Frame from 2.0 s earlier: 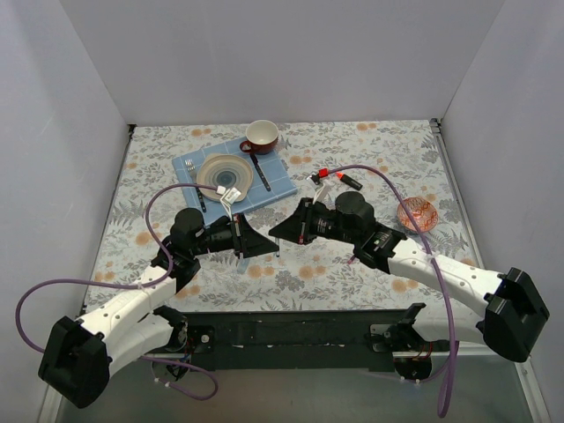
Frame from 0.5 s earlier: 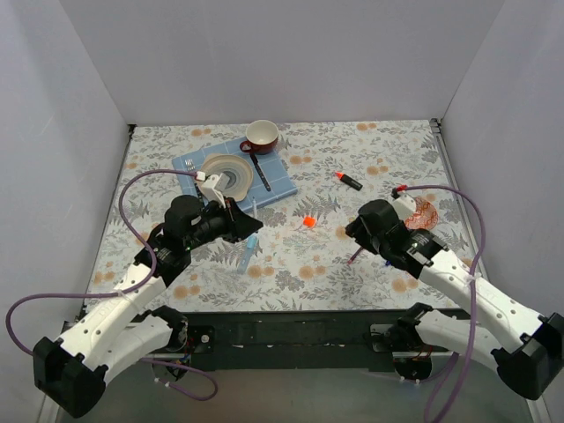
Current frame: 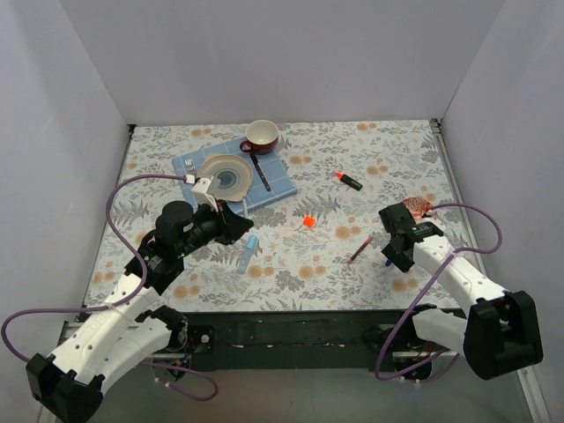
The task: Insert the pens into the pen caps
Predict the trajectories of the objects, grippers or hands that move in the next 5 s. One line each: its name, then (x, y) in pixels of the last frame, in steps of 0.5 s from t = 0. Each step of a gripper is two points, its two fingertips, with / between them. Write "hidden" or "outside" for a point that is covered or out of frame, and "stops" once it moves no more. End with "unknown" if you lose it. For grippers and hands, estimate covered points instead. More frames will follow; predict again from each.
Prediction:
thin white pen: (247, 213) (250, 217) (253, 219) (286, 185) (300, 221) (304, 229) stops
dark blue pen cap: (388, 263) (388, 263) (388, 263) (387, 263) (372, 231) (334, 206) (312, 206) stops
robot's left gripper: (251, 221)/(253, 222) (254, 225)/(257, 226) (257, 227)/(259, 228) (289, 192)/(291, 193) (304, 235)/(305, 236) (308, 236)/(309, 238) stops
robot's right gripper: (393, 258)/(401, 265) (387, 258)/(396, 265) (389, 256)/(395, 261) (391, 257)/(393, 260) (378, 226)/(380, 227) (332, 194)/(334, 195) (310, 195)/(311, 195) stops

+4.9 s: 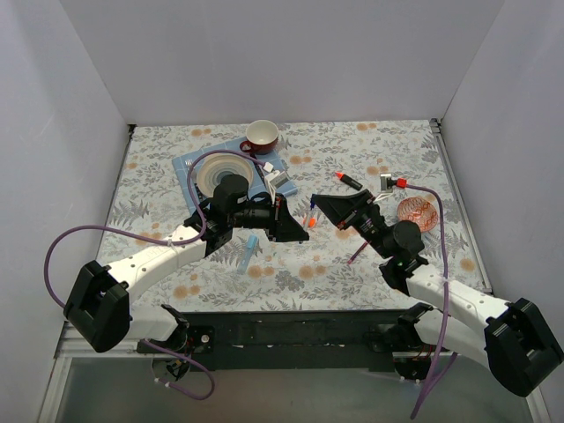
thin white pen: (304, 229) (304, 229) (304, 227) (304, 227) (301, 228) (299, 229) (298, 232) (296, 182) (276, 192) (255, 199) hidden
dark blue pen cap: (312, 204) (312, 205) (310, 208) (310, 204) (308, 207) (306, 211) (302, 214) (298, 167) (277, 179) (256, 187) hidden
robot's left gripper: (308, 236)/(309, 237) (308, 236)/(309, 237) (308, 236)/(309, 237) (307, 235)/(309, 237) (307, 234)/(309, 236) (302, 234)/(303, 235) (301, 237)/(303, 238) (301, 200)/(302, 200) (279, 205)/(281, 207) (263, 214)/(266, 215) (236, 238)/(239, 238)
robot's right gripper: (314, 195)/(315, 195) (313, 196)/(314, 196) (312, 201)/(313, 200) (311, 195)/(312, 195) (311, 196)/(312, 196) (307, 204)/(308, 204) (303, 209)/(304, 209) (293, 250)/(293, 250) (308, 248)/(312, 245) (313, 256)/(328, 249) (320, 256)/(335, 250)

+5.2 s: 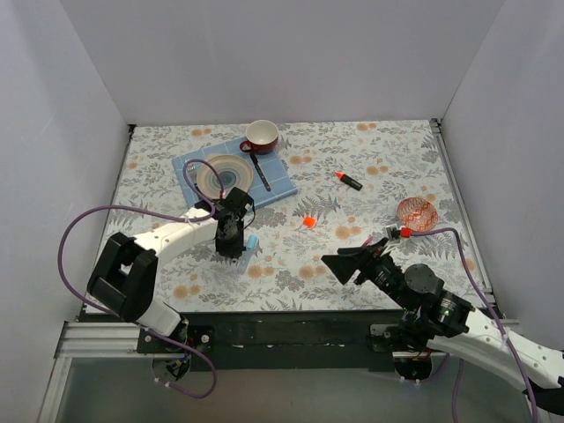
thin red pen: (360, 249) (360, 249) (360, 249) (360, 249) hidden (360, 249) (360, 249) (358, 249) (339, 246) (309, 243) (305, 250)
robot's left gripper: (233, 257)/(237, 256) (235, 270)/(238, 270) (233, 271)/(246, 270) (218, 235)/(231, 230) (227, 195)/(258, 192) (211, 209)/(243, 213) (213, 212)/(244, 217) (215, 212)/(244, 218) (251, 220)/(271, 218) (286, 230)/(300, 228) (307, 238)/(309, 238)
robot's right gripper: (323, 256)/(338, 250) (326, 257)/(340, 251) (327, 258)/(341, 252) (327, 255)/(342, 252) (348, 240)/(366, 245) (357, 245)/(367, 251) (355, 249)/(360, 253) (358, 254)/(358, 254) (338, 254)/(338, 254) (308, 250)/(308, 250) (301, 257)/(301, 257)

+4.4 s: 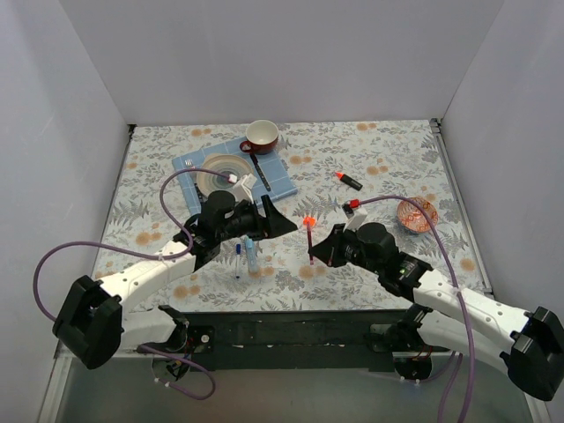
thin red pen: (309, 242) (306, 249) (302, 255) (308, 254) (316, 250) (323, 250) (329, 249) (332, 249) (335, 249) (357, 242) (371, 237)
robot's left gripper: (282, 229)/(297, 226) (306, 238)/(308, 238) (310, 243)/(312, 243) (309, 242)/(314, 243) (254, 206)/(273, 195) (202, 232)/(214, 220) (200, 240)/(209, 231) (202, 239)/(206, 236) (234, 224)/(237, 225) (277, 236)/(277, 239) (291, 259)/(290, 260)
robot's right gripper: (311, 249)/(311, 249) (301, 257)/(301, 257) (295, 264)/(299, 261) (298, 264)/(298, 264) (311, 258)/(311, 258) (318, 258)/(318, 258) (323, 256)/(323, 256) (326, 257)/(326, 257) (327, 257)/(327, 257) (348, 249)/(348, 249) (363, 243)/(363, 243)

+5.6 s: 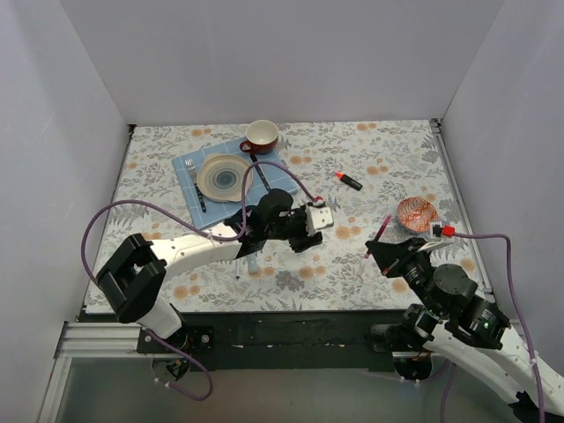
thin red pen: (378, 236) (393, 232) (402, 233) (405, 234) (406, 233) (407, 233) (407, 233) (407, 233) (404, 234) stops
robot's left gripper: (319, 227)/(322, 242) (350, 250)/(360, 259) (357, 259)/(367, 268) (362, 269)/(365, 273) (334, 257)/(335, 260) (285, 256)/(285, 259) (288, 253)/(284, 270) (294, 202)/(306, 234) (274, 214)/(303, 203) (271, 251)/(294, 238) (273, 261)/(293, 250)
robot's right gripper: (369, 242)/(369, 242) (384, 236)/(384, 236) (391, 238)/(391, 238) (394, 239)/(394, 239) (395, 239)/(395, 239) (395, 238)/(395, 238) (395, 238)/(395, 238) (395, 238)/(395, 238) (393, 239)/(393, 239) stops

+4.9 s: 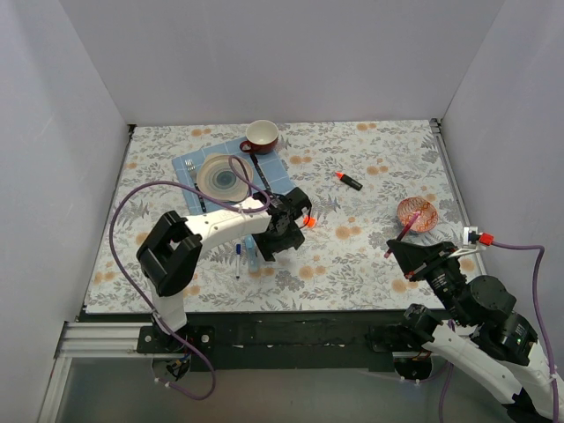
thin red pen: (403, 234) (403, 235) (405, 235) (405, 235) (402, 236) (345, 253) (312, 269) (303, 261) (295, 252) stops
clear pen cap: (281, 257) (281, 257) (281, 257) (281, 257) (282, 255) (276, 244) (287, 226) stops
robot's left gripper: (274, 259)/(294, 248) (273, 263)/(290, 254) (276, 262)/(283, 258) (278, 254)/(285, 250) (278, 253)/(283, 250) (279, 238)/(284, 236) (284, 219)/(289, 217) stops
robot's right gripper: (391, 240)/(391, 240) (392, 241)/(392, 241) (393, 242)/(393, 242) (394, 242)/(394, 242) (392, 242)/(392, 242) (339, 263)/(339, 263) (309, 279)/(309, 279) (300, 271)/(300, 271) (291, 261)/(291, 261) stops

